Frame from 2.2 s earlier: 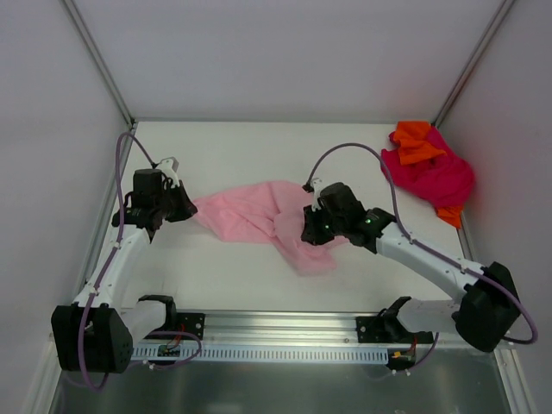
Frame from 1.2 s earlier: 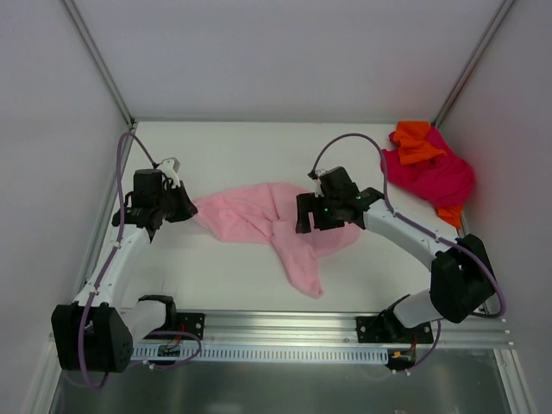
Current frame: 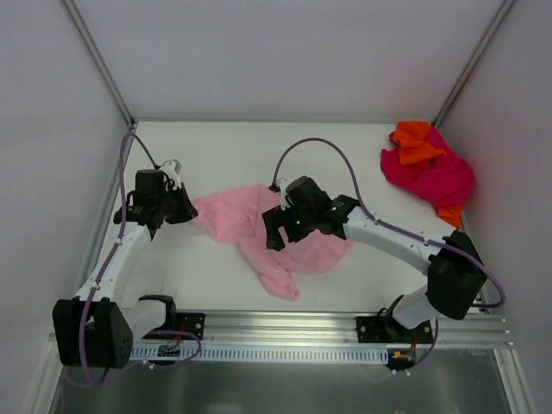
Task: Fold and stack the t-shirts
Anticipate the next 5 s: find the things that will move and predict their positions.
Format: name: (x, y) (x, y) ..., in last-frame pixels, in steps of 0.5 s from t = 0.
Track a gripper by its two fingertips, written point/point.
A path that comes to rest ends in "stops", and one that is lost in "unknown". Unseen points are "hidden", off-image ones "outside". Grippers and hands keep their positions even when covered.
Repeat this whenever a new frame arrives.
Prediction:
pink t-shirt: (274, 232) (274, 232) (274, 232) (274, 232) (276, 210) (277, 176) (276, 148) (276, 128) (271, 128) (267, 133) (269, 144)
robot's left gripper: (196, 212)/(197, 212) (196, 213)/(197, 213) (196, 213)/(197, 212) (196, 213)/(197, 212) (191, 191)/(192, 191) (152, 100)/(154, 100) (145, 92)/(147, 92) (144, 85)/(146, 85) (143, 94)/(144, 94) (136, 92)/(137, 92) (125, 95)/(127, 95)
robot's right gripper: (267, 246)/(288, 234) (262, 251)/(279, 244) (259, 246)/(270, 243) (263, 242)/(263, 242) (279, 191)/(279, 191) (378, 72)/(378, 72) (401, 40)/(401, 40) (401, 32)/(401, 32) (403, 64)/(403, 64) (421, 52)/(421, 52) (425, 69)/(425, 69)

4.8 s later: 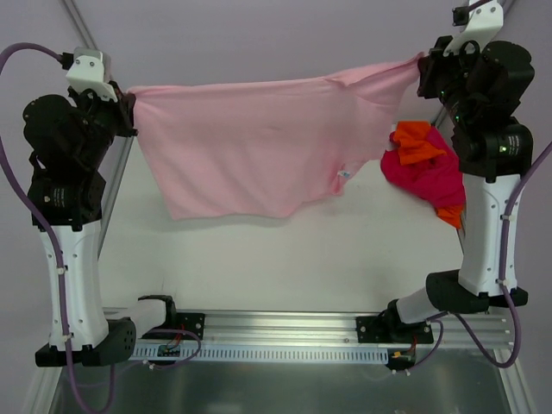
pink t-shirt: (266, 141) (274, 149) (273, 160) (273, 163) (272, 162) (274, 159) (279, 160) (287, 186) (273, 220) (270, 215) (270, 202)
robot's left gripper: (130, 94)/(131, 94) (123, 103)/(125, 103) (132, 106)/(134, 106) (137, 108)/(138, 108) (139, 107)/(141, 107) (139, 104)/(140, 104) (127, 116)/(129, 116) (104, 142)/(105, 142) (132, 140)/(133, 140) (177, 145)/(178, 145) (189, 130)/(190, 130)
robot's right gripper: (424, 60)/(424, 60) (429, 74)/(429, 74) (430, 87)/(430, 87) (425, 96)/(425, 96) (422, 94)/(422, 94) (424, 92)/(424, 92) (445, 90)/(445, 90) (490, 120)/(490, 120) (441, 132)/(441, 132) (371, 130)/(371, 130) (352, 128)/(352, 128)

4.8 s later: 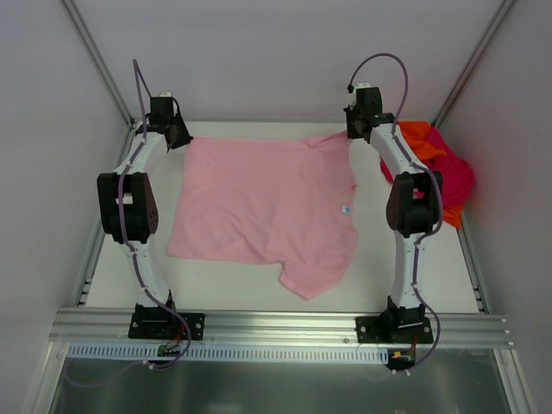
pink t-shirt: (271, 204) (269, 196) (267, 191) stops
robot's left gripper: (187, 141)/(188, 140) (192, 125)/(193, 124) (193, 122)/(194, 122) (194, 125)/(195, 124) (197, 122)/(198, 122) (193, 129)/(194, 129) (193, 125)/(194, 125) (191, 128)/(192, 128) stops
robot's right gripper: (354, 133)/(354, 133) (350, 119)/(350, 119) (346, 120)/(346, 120) stops

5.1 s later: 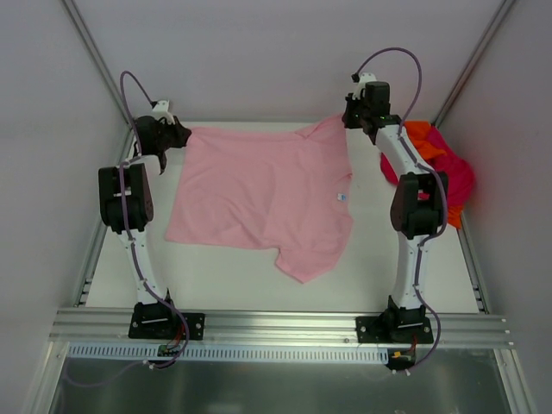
pink t-shirt: (267, 191) (267, 195) (267, 199) (266, 205) (265, 210) stops
robot's left gripper: (189, 131)/(190, 131) (189, 134)/(189, 134) (188, 141)/(188, 141) (184, 150)/(185, 150) (178, 150)/(182, 151) (151, 139)/(171, 140) (180, 152)/(193, 147) (178, 172)/(190, 167) (185, 173)/(193, 170) (185, 173)/(186, 173) (184, 184)/(184, 183)
robot's right gripper: (344, 119)/(344, 119) (345, 123)/(345, 123) (345, 138)/(345, 138) (345, 155)/(345, 155) (343, 168)/(343, 168) (330, 158)/(353, 155) (311, 173)/(337, 171) (316, 172)/(342, 171) (316, 174)/(342, 173) (316, 180)/(343, 179) (318, 185)/(344, 184)

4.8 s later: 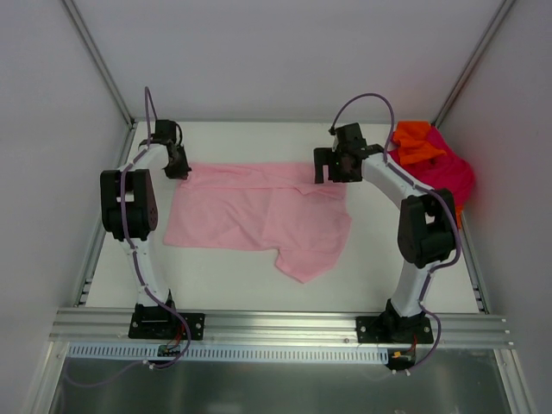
robot's left gripper: (185, 178)/(186, 177) (176, 183)/(177, 183) (174, 183)/(175, 183) (175, 190)/(176, 190) (174, 192)/(175, 192) (173, 192)/(174, 192) (174, 191)/(175, 191) (171, 195)/(176, 194) (153, 163)/(177, 157) (178, 177)/(192, 173) (179, 193)/(186, 191)
robot's right gripper: (317, 182)/(343, 181) (318, 187)/(344, 187) (306, 190)/(330, 191) (307, 188)/(324, 193) (304, 184)/(315, 189) (310, 186)/(310, 186) (308, 190)/(308, 190) (300, 200)/(319, 206) (307, 174)/(333, 176) (320, 179)/(344, 183) (318, 179)/(342, 183)

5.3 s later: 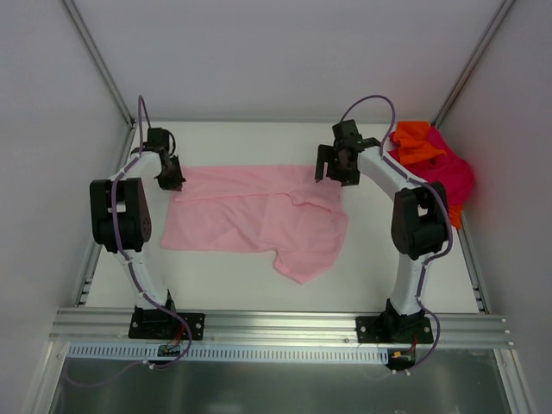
pink t-shirt: (261, 215) (261, 215) (261, 212) (263, 203) (265, 198) stops
robot's left gripper: (180, 189)/(180, 189) (178, 155)/(179, 155) (187, 178)/(188, 177) (190, 167)/(191, 167) (182, 159)/(197, 154) (163, 176)/(189, 166) (168, 214)/(191, 204) (165, 222)/(189, 210) (159, 230)/(179, 213) (164, 235)/(180, 220) (168, 231)/(176, 223)
robot's right gripper: (318, 181)/(342, 184) (325, 177)/(328, 177) (328, 182)/(331, 182) (328, 173)/(332, 173) (320, 156)/(340, 156) (325, 139)/(353, 136) (314, 176)/(314, 176) (312, 220)/(337, 218) (315, 238)/(342, 242) (320, 249)/(346, 255) (320, 243)/(345, 252)

